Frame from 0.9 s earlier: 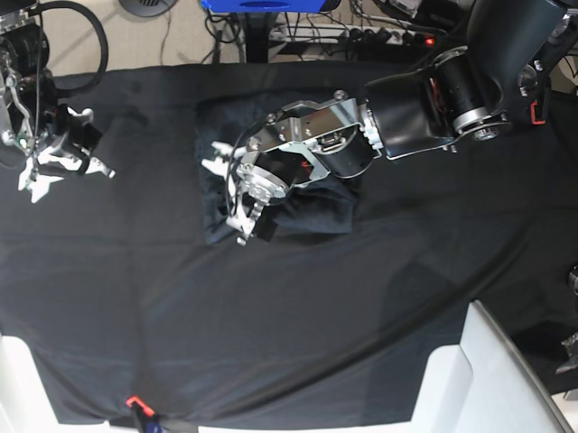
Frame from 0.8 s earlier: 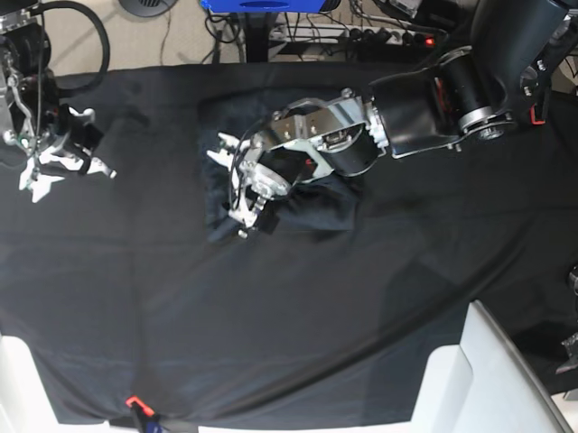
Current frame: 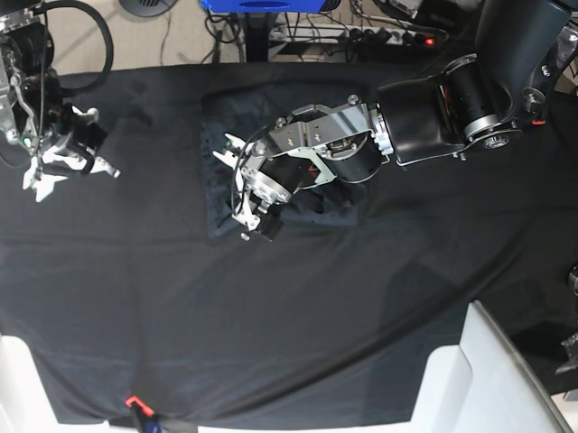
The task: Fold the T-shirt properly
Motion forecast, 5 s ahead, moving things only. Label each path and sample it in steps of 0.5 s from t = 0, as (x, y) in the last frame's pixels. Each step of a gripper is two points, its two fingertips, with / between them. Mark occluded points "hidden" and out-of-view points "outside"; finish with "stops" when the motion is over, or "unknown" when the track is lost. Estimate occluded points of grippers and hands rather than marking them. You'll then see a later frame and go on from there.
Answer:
left gripper: (25, 187)/(39, 199) (25, 190)/(38, 202) (36, 192)/(50, 204) (49, 194)/(64, 205) (63, 194)/(78, 205) (63, 192)/(78, 203) (62, 190)/(78, 202) (62, 191)/(78, 202) (69, 191)/(85, 201) (117, 198)/(139, 202) (181, 170)/(204, 171)
right gripper: (226, 135)/(214, 153) (222, 157)/(210, 175) (238, 172)/(232, 193) (260, 186)/(260, 209) (280, 189)/(283, 213) (283, 189)/(286, 212) (283, 199)/(286, 222) (278, 221)/(282, 244) (277, 246)/(285, 268) (274, 171)/(284, 204) (292, 129)/(306, 153)

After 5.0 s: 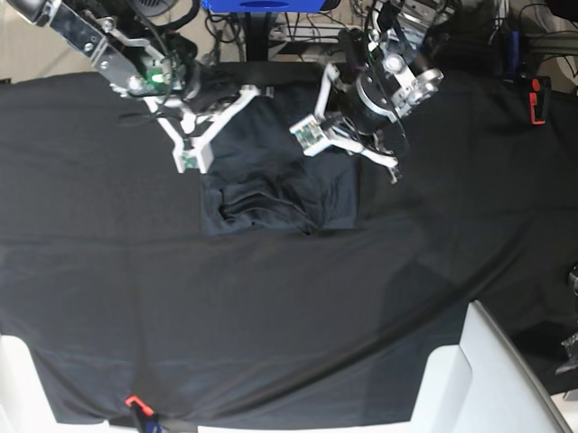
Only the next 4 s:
left gripper: (181, 170)/(204, 171) (186, 172)/(209, 171) (170, 161)/(192, 160) (182, 166)/(205, 165) (192, 173)/(215, 172) (113, 152)/(134, 152) (93, 85)/(114, 83) (127, 25)/(137, 27) (138, 37)/(152, 35)
right gripper: (292, 129)/(306, 153) (294, 106)/(305, 128) (301, 96)/(312, 117) (302, 103)/(314, 126) (313, 124)/(327, 148) (367, 75)/(381, 96) outside outside (359, 39)/(376, 47)

